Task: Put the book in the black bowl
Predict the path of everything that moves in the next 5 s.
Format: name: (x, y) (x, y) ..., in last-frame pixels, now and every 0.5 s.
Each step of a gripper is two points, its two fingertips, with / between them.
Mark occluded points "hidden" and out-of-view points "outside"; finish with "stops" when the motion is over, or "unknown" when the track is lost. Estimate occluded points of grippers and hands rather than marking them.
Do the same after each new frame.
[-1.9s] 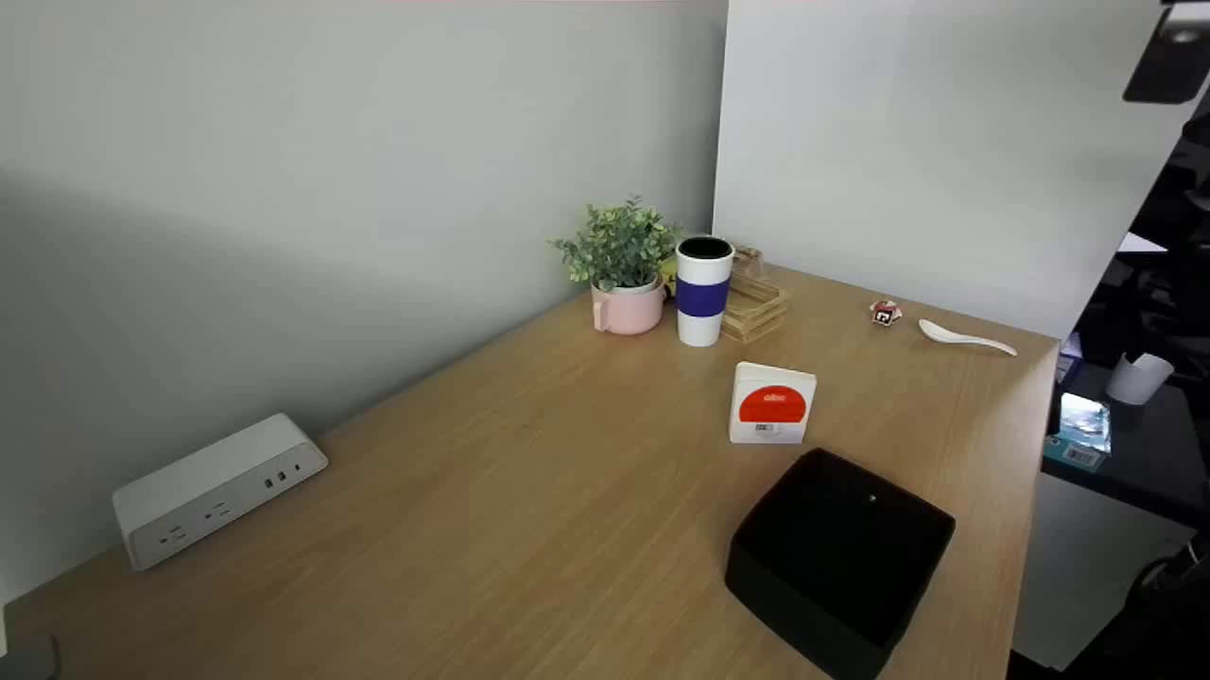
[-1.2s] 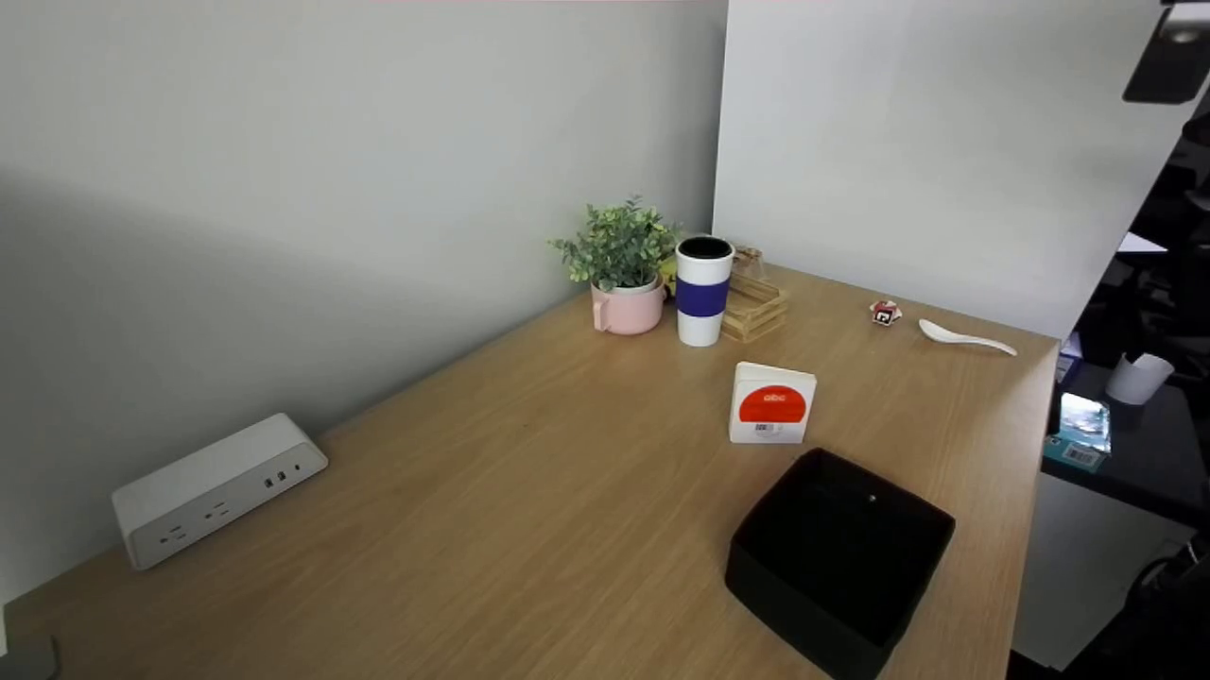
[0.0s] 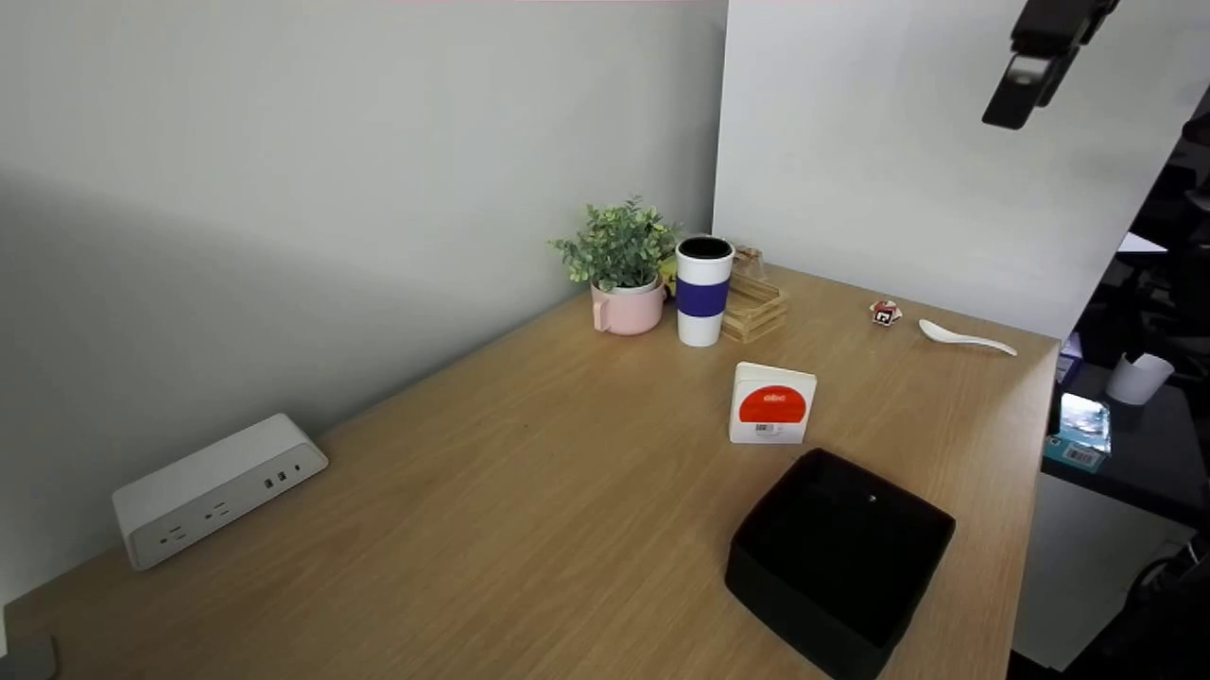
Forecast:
gripper: (1023, 100)/(1000, 120) (1005, 114)/(979, 135) (913, 216)/(880, 240) (868, 255)/(833, 281) (886, 267)/(863, 308) (876, 270)/(889, 311) (854, 271)/(865, 310) (798, 296)/(800, 327) (786, 329)/(792, 361) (785, 329)/(790, 360) (758, 348)/(758, 380)

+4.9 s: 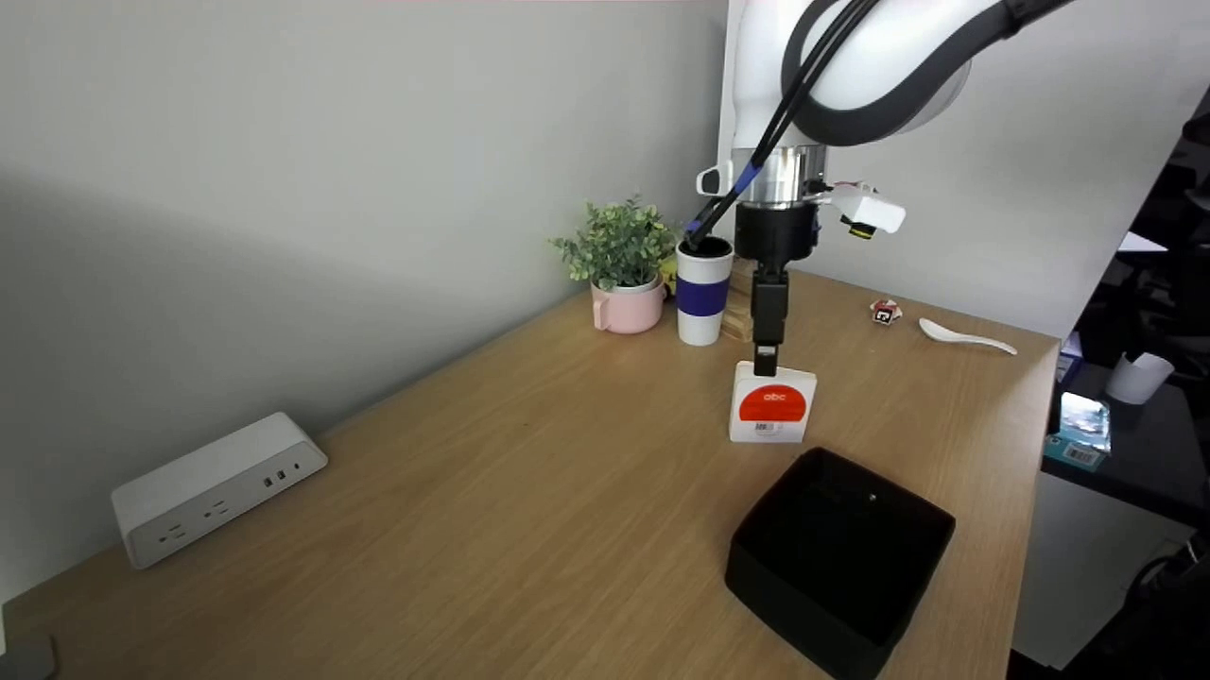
gripper: (766, 344)/(767, 375) (719, 361)/(705, 392) (720, 330)/(693, 359) (744, 340)/(732, 371) (772, 349)/(788, 380) (763, 372)/(782, 403) (758, 388)/(777, 419) (762, 393)/(773, 421) (765, 405)/(768, 416) (752, 399)/(752, 404) (741, 374)/(738, 379)

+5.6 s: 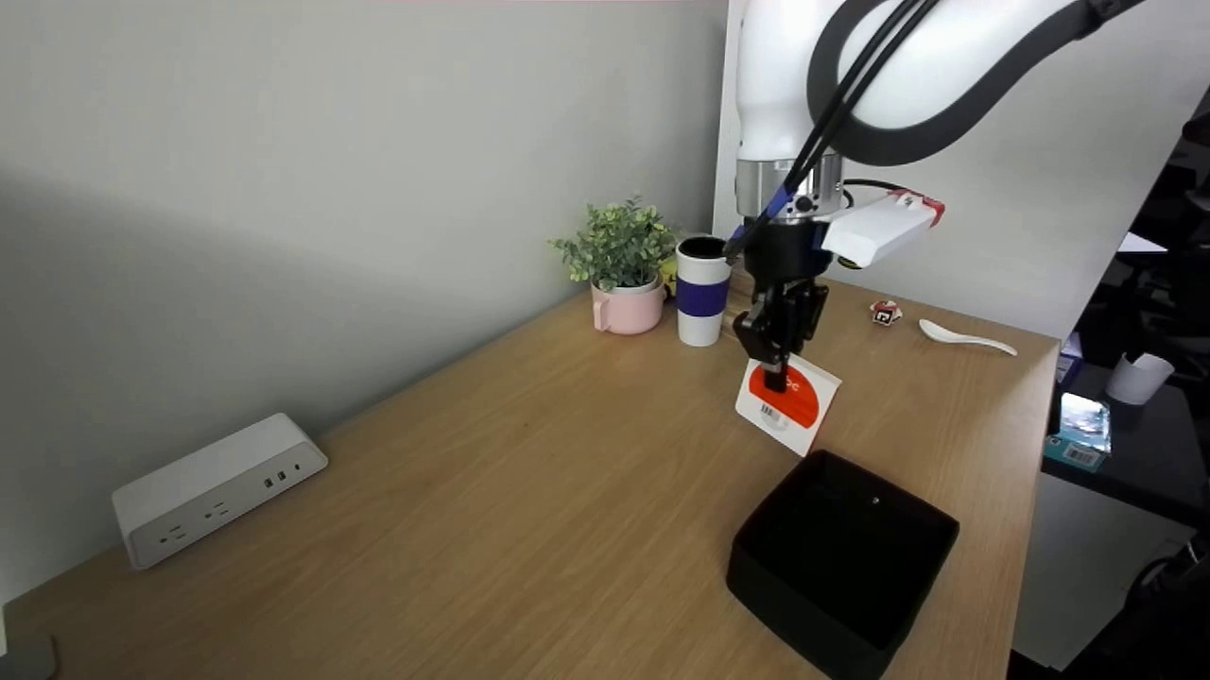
white and red book: (788, 402) (788, 405) (795, 406) (810, 406) (826, 406) (876, 439) (989, 518) (990, 518) (951, 523) (930, 520) (934, 535)
black square bowl: (843, 565) (843, 565) (851, 570) (871, 585) (890, 599) stops
gripper: (783, 384)/(776, 389) (768, 364)/(761, 369) (795, 415)/(788, 421) (814, 434)/(807, 440) (812, 392)/(804, 398) (867, 418)/(860, 423) (971, 484)/(967, 490) (971, 485)/(967, 491) (935, 492)/(930, 497) (919, 492)/(912, 496) (923, 505)/(915, 509)

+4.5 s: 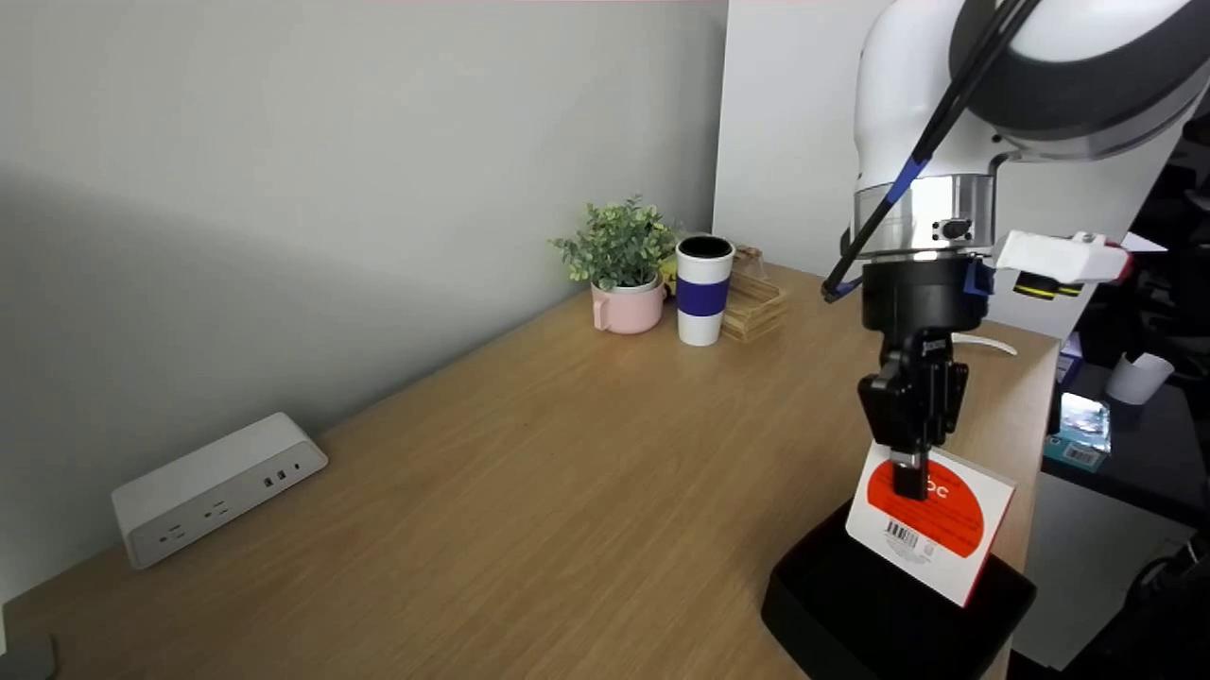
white and red book: (930, 519) (934, 534) (925, 528) (916, 509) (907, 487) (906, 478) (909, 479) (923, 483) (936, 488) stops
black square bowl: (898, 604) (898, 604) (898, 604) (892, 595) (884, 582) (881, 576) (882, 575) (893, 567) (903, 559) stops
gripper: (918, 491)/(911, 496) (923, 504)/(915, 508) (918, 507)/(909, 510) (910, 482)/(900, 485) (900, 463)/(890, 466) (900, 455)/(889, 459) (902, 455)/(891, 460) (937, 453)/(929, 460) (932, 450)/(925, 459) (927, 428)/(903, 459) (923, 407)/(878, 461)

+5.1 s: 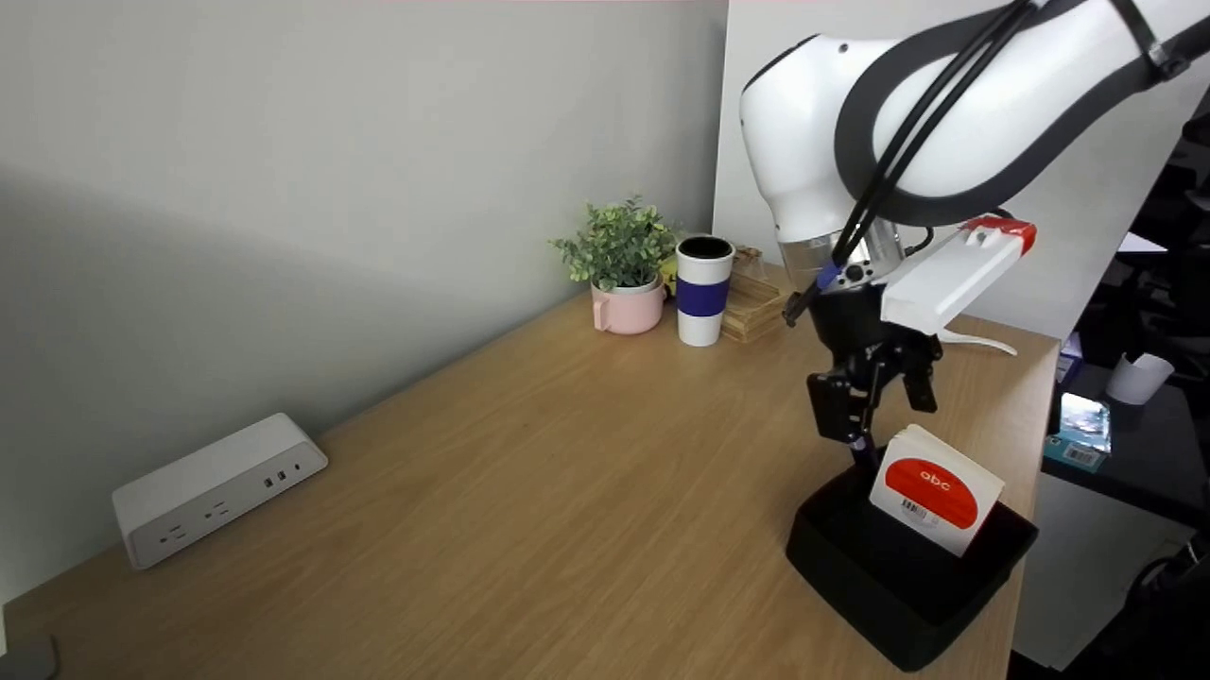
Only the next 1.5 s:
gripper: (920, 412)/(871, 464) (956, 415)/(885, 446) (971, 416)/(899, 446) (970, 416)/(898, 446)

